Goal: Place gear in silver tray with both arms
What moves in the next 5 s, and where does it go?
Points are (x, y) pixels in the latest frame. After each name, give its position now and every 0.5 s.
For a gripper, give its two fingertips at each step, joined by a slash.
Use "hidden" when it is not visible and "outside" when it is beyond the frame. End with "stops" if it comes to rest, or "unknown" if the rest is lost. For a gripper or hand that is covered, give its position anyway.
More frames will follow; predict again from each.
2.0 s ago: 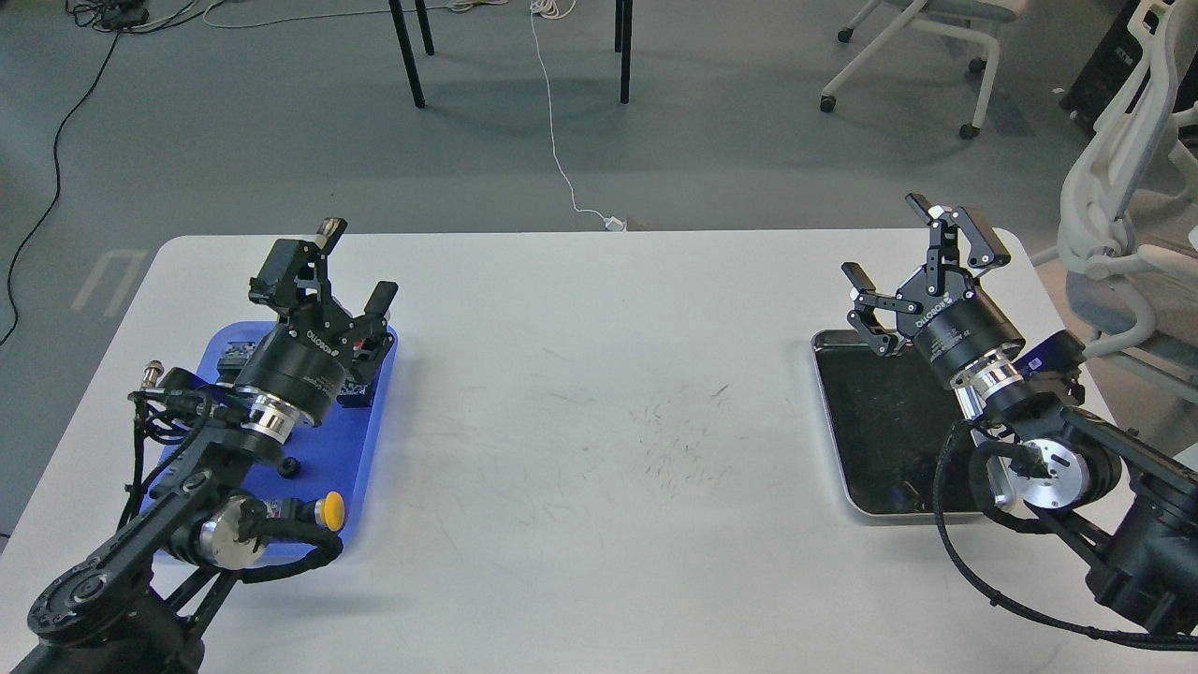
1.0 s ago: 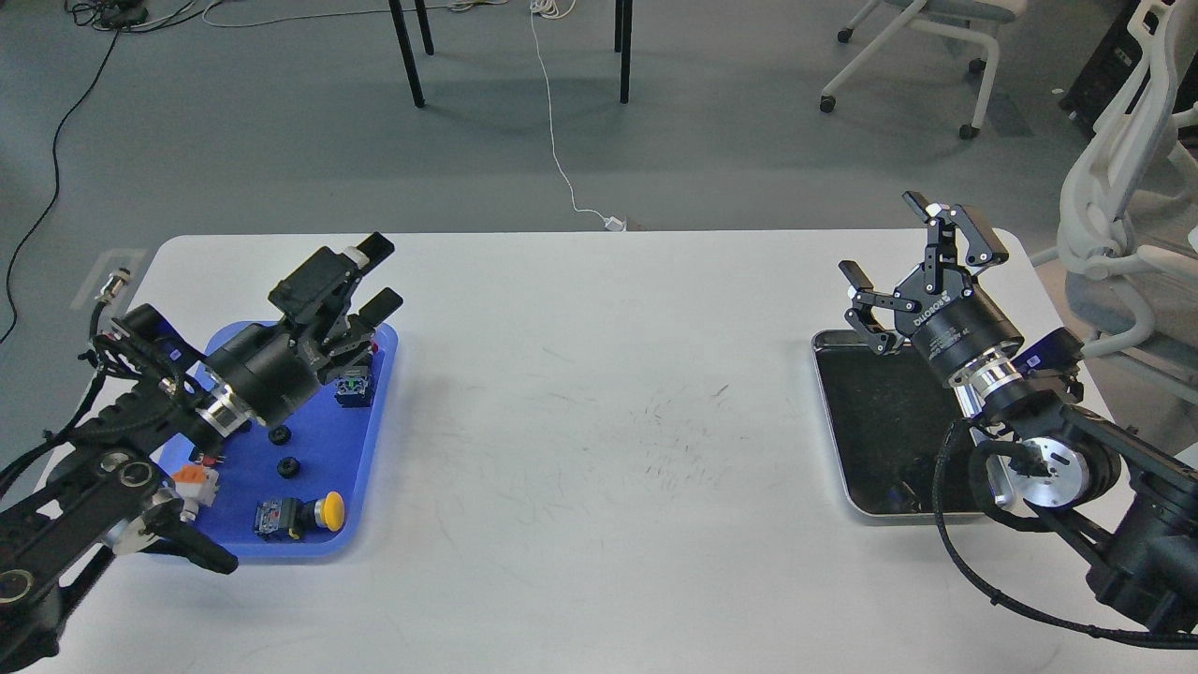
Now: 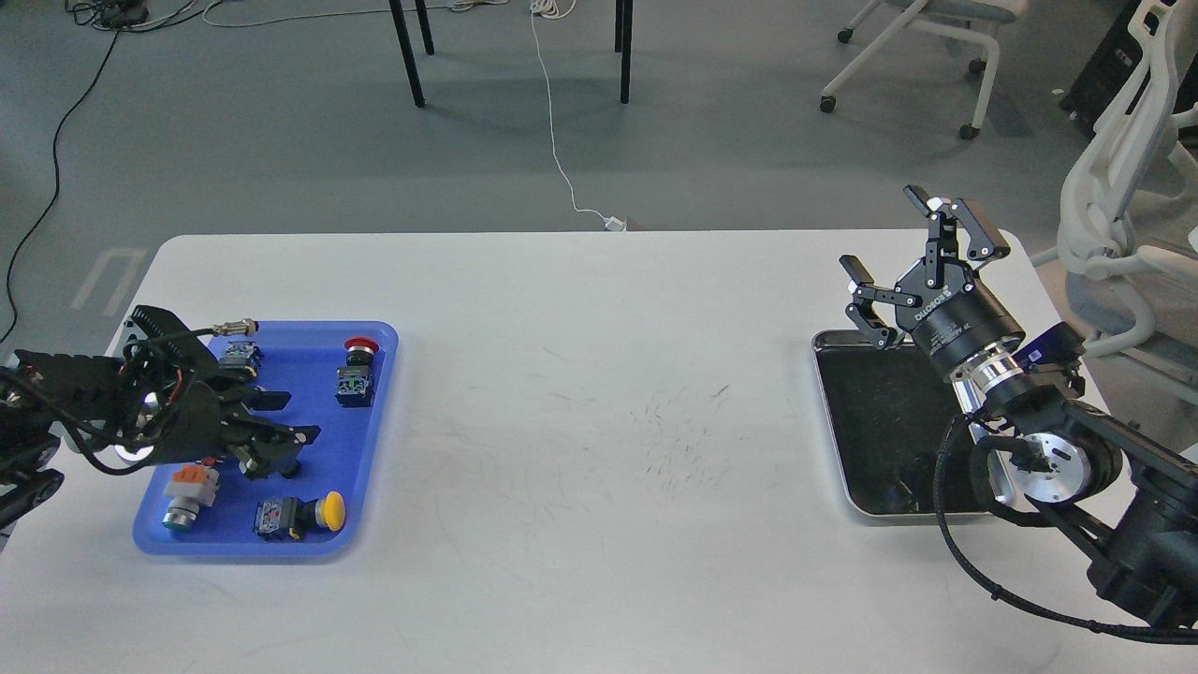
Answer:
small black gear: hidden hidden (279, 434) (286, 438) (364, 350) (565, 362) (685, 425) (645, 417) (655, 445) (647, 451) (646, 451)
robot's left gripper: (314, 435)/(285, 406) (308, 447)/(280, 419) (301, 445)/(275, 420) (288, 442)/(282, 436) (368, 351)/(362, 343) (587, 360)/(583, 350) (699, 433)/(696, 422) (645, 415)/(642, 404) (666, 445)/(661, 432) (658, 483)/(638, 418) (667, 316)/(621, 310)
robot's right gripper: (908, 189)/(848, 252) (909, 189)/(848, 252) (909, 189)/(848, 252) (910, 187)/(849, 250) (918, 174)/(856, 238) (913, 22)/(854, 108) outside/(795, 78) (819, 13)/(790, 101) (824, 15)/(796, 103) (827, 20)/(799, 108) (866, 68)/(852, 146)

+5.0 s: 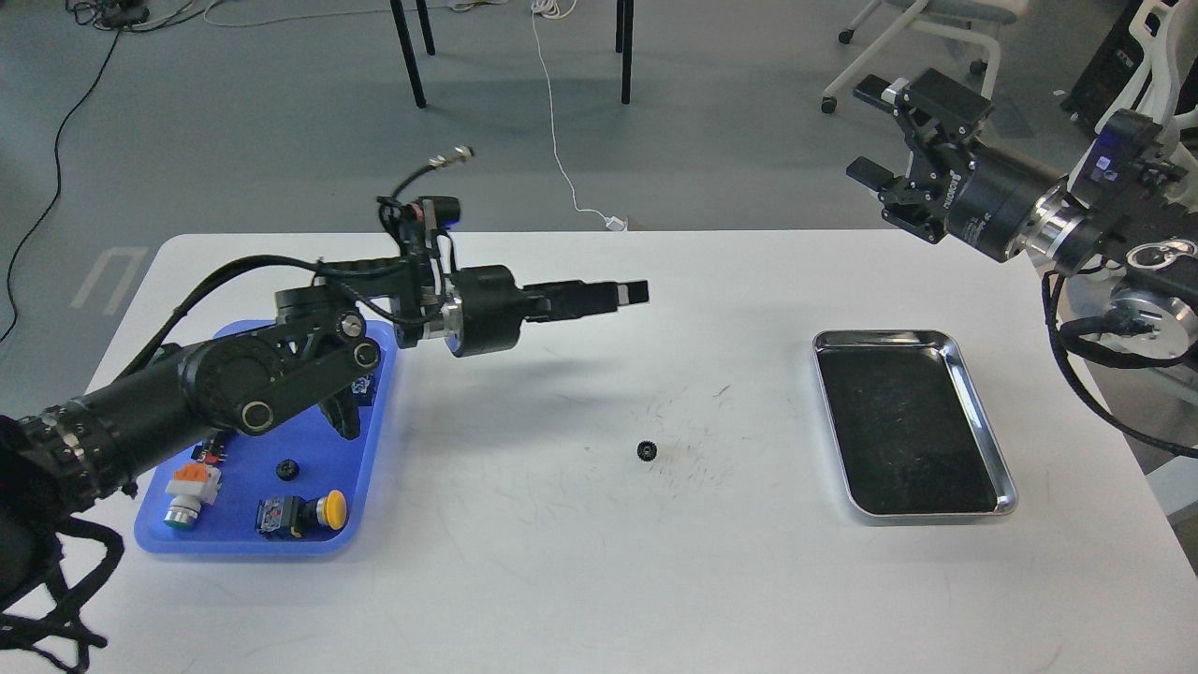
small black gear: (646, 451) (646, 451) (646, 451) (646, 451) (646, 450) (647, 446) (735, 397) (871, 337) (924, 380) (897, 387) (897, 388)
robot's left gripper: (638, 282)/(596, 291) (361, 160)/(402, 223) (334, 155)/(384, 219) (338, 165)/(388, 228) (345, 167)/(395, 230) (344, 165)/(395, 228) (345, 166)/(395, 229) (357, 168)/(407, 232) (362, 168)/(411, 232) (358, 168)/(408, 232) (374, 173)/(413, 235)
robot's right gripper: (858, 91)/(852, 164) (731, 335)/(779, 316) (664, 437)/(690, 379) (632, 482)/(648, 436) (636, 464)/(647, 430) (651, 456)/(654, 446) (673, 401)/(677, 392) (880, 340)/(887, 332) (912, 380)/(920, 373) (885, 401)/(927, 363) (825, 264)/(873, 269)

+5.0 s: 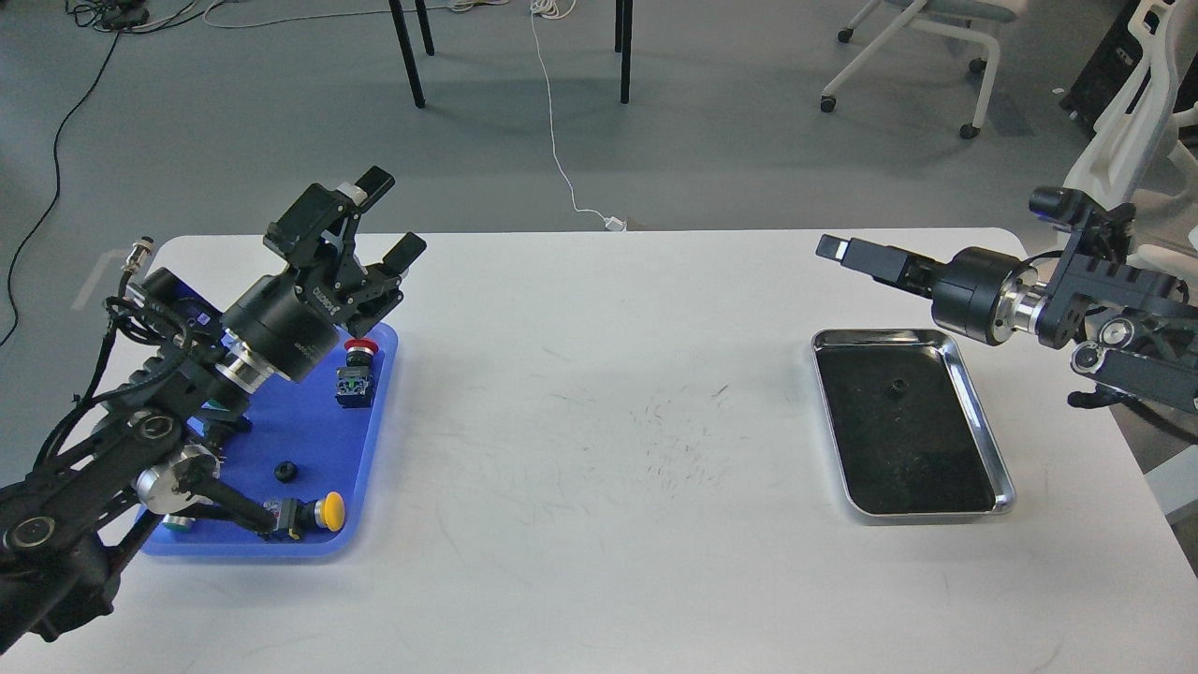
small black gear: (285, 470) (285, 470) (285, 470) (285, 470) (291, 458) (323, 397) (490, 336) (670, 430) (659, 461) stops
robot's left gripper: (378, 175)/(415, 236) (388, 393)/(343, 356) (313, 475)/(291, 444) (302, 475)/(278, 448) (292, 478)/(283, 468) (309, 430)/(303, 423) (515, 342)/(510, 332) (695, 437)/(692, 426) (663, 467)/(660, 455) (686, 494)/(666, 425) (604, 289)/(563, 288)
robot's right gripper: (823, 256)/(870, 266) (836, 198)/(816, 264) (825, 203)/(806, 268) (828, 199)/(808, 265) (833, 197)/(812, 263) (835, 191)/(813, 257) (827, 54)/(794, 133) (801, 23)/(772, 106) (778, 37)/(752, 118) (788, 34)/(761, 116) (794, 166)/(807, 221)

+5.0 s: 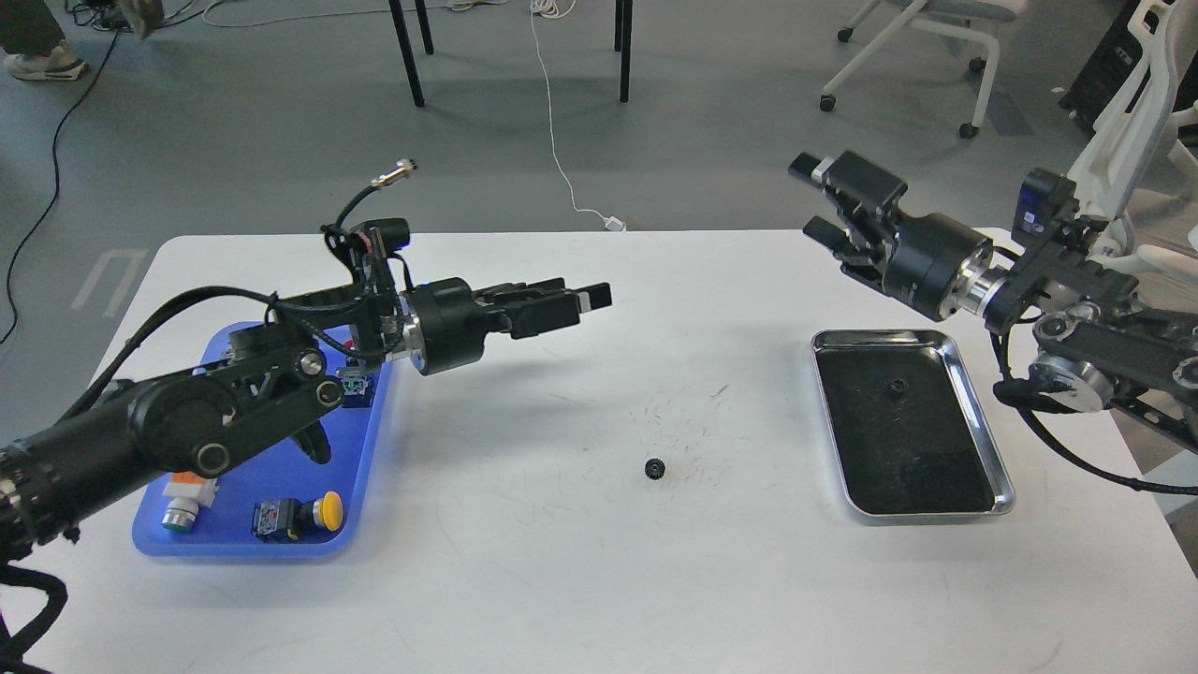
small black gear: (655, 468) (655, 468) (655, 468) (655, 468) (655, 468) (662, 453) (770, 403) (908, 416) (926, 451) stops
robot's left gripper: (596, 283)/(556, 286) (342, 164)/(382, 225) (317, 152)/(367, 214) (332, 156)/(383, 217) (332, 156)/(383, 217) (327, 153)/(379, 214) (345, 157)/(397, 218) (370, 162)/(419, 222) (367, 163)/(415, 223) (366, 162)/(415, 222) (362, 175)/(410, 234)
robot's right gripper: (789, 178)/(805, 229) (712, 394)/(757, 364) (653, 483)/(678, 427) (645, 490)/(659, 453) (653, 481)/(659, 466) (654, 479)/(658, 466) (751, 377)/(758, 366) (912, 433)/(921, 424) (915, 462)/(939, 440) (842, 351)/(893, 329) (844, 148)/(826, 218)

